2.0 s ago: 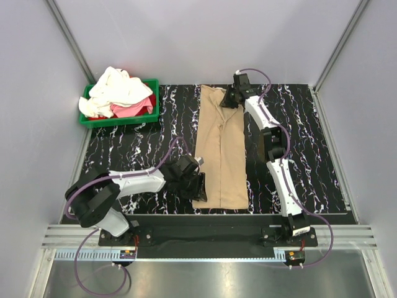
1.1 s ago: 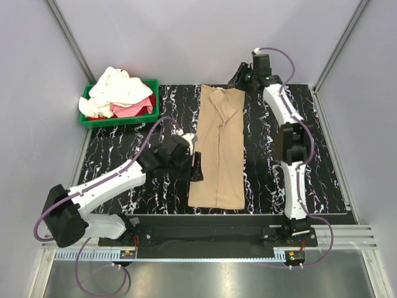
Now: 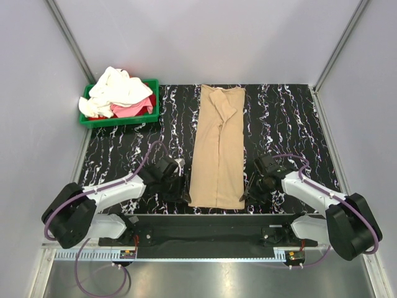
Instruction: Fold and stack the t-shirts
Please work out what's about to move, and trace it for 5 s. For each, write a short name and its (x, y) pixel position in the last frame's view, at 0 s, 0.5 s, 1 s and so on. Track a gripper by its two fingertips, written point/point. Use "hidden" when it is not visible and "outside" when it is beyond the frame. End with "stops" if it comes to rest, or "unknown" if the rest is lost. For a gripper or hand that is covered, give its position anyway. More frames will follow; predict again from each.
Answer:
tan t-shirt: (219, 149) (219, 149) (219, 149) (219, 149) (219, 149) (219, 149) (220, 155) (220, 146) (219, 136) (218, 129) (218, 125)
robot's left gripper: (182, 201)/(191, 201) (184, 203)/(190, 203) (187, 204)/(188, 204) (184, 204)/(192, 203) (189, 203)/(192, 203) (191, 204)/(191, 204) (199, 212)/(199, 212) (202, 185)/(202, 185) (203, 147)/(203, 147) (200, 134)/(200, 134) (197, 125)/(197, 125)
robot's right gripper: (241, 200)/(246, 203) (241, 203)/(245, 205) (242, 205)/(243, 205) (242, 204)/(242, 204) (241, 204)/(242, 204) (242, 205)/(242, 205) (247, 207)/(247, 207) (240, 177)/(240, 177) (230, 138)/(230, 138) (235, 124)/(235, 124) (236, 120)/(236, 120)

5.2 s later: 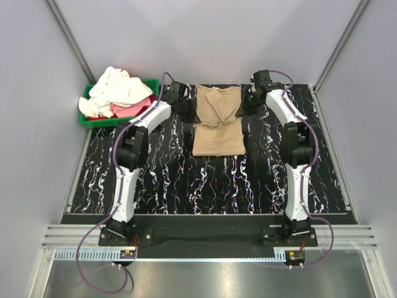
tan t-shirt: (218, 122) (218, 121) (218, 119) (218, 118) (218, 121) (217, 126) (216, 132) (216, 133) (216, 146) stops
robot's left gripper: (199, 122)/(199, 122) (194, 118)/(196, 117) (190, 124)/(196, 121) (189, 144)/(196, 142) (194, 149)/(194, 149) (194, 161)/(194, 161) (190, 155)/(194, 154) (200, 163)/(205, 162) (198, 163)/(203, 162) (198, 149)/(203, 148) (198, 147)/(202, 146)
robot's right gripper: (237, 116)/(237, 116) (239, 108)/(242, 110) (243, 120)/(246, 122) (241, 138)/(245, 141) (241, 149)/(241, 149) (245, 161)/(245, 161) (238, 152)/(239, 152) (231, 162)/(231, 162) (232, 176)/(232, 176) (228, 150)/(228, 150) (231, 150)/(231, 150)

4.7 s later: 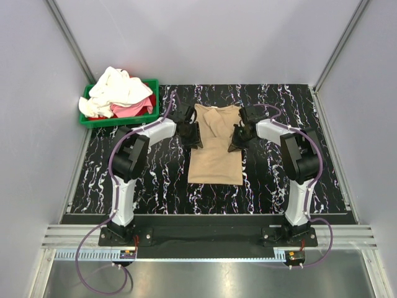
tan t-shirt: (216, 145) (216, 145) (216, 145) (216, 145) (216, 145) (216, 145) (216, 145) (217, 146) (218, 148) (219, 156) (221, 155)
robot's left gripper: (197, 148)/(201, 146) (198, 146)/(204, 144) (192, 144)/(198, 142) (178, 158)/(186, 157) (180, 180)/(189, 178) (188, 179)/(195, 176) (189, 179)/(196, 177) (189, 182)/(195, 180) (192, 183)/(192, 183) (194, 188)/(194, 188) (197, 186)/(197, 186)
robot's right gripper: (230, 151)/(230, 151) (228, 143)/(228, 143) (220, 141)/(220, 141) (219, 133)/(221, 134) (238, 168)/(244, 172) (240, 183)/(245, 187) (241, 183)/(241, 184) (242, 184)/(242, 184) (242, 186)/(242, 186) (248, 184)/(248, 184) (256, 181)/(256, 181)

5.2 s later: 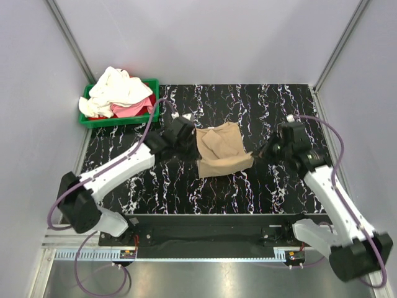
tan t-shirt: (222, 151) (221, 146) (217, 137) (214, 131) stops
robot's left gripper: (200, 158)/(200, 158) (196, 133)/(196, 133) (193, 119)/(193, 119) (191, 114)/(192, 113) (188, 108)/(194, 106) (199, 107)/(205, 105) (202, 111)/(207, 108) (201, 110)/(207, 107) (195, 138)/(201, 135) (183, 122)/(192, 121) (183, 138)/(191, 137)
robot's right gripper: (253, 155)/(253, 155) (240, 123)/(240, 123) (232, 113)/(232, 113) (235, 112)/(235, 112) (238, 108)/(239, 109) (241, 111)/(242, 112) (236, 125)/(237, 126) (232, 131)/(233, 132) (236, 139)/(238, 140) (238, 119)/(244, 122) (244, 126)/(244, 126)

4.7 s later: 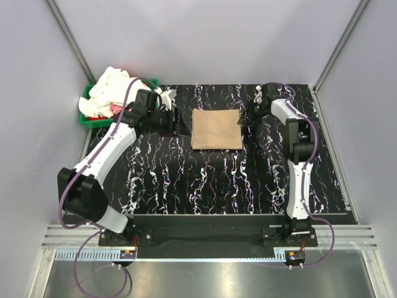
tan t-shirt: (216, 129) (216, 129) (216, 129) (216, 129) (216, 129) (219, 129) (243, 122) (270, 112) (288, 105) stops
robot's left gripper: (181, 135)/(190, 134) (184, 140)/(192, 139) (184, 140)/(192, 139) (184, 140)/(192, 139) (184, 140)/(192, 139) (184, 140)/(192, 139) (185, 141)/(193, 140) (187, 144)/(195, 143) (188, 146)/(196, 146) (189, 147)/(197, 147) (171, 124)/(188, 129)
robot's right gripper: (239, 124)/(244, 126) (247, 125)/(247, 125) (245, 119)/(249, 122) (235, 122)/(240, 124) (238, 126)/(243, 128) (240, 128)/(240, 128) (260, 123)/(260, 123) (293, 111)/(293, 111) (308, 104)/(308, 104) (302, 99)/(315, 101) (279, 69)/(299, 75)

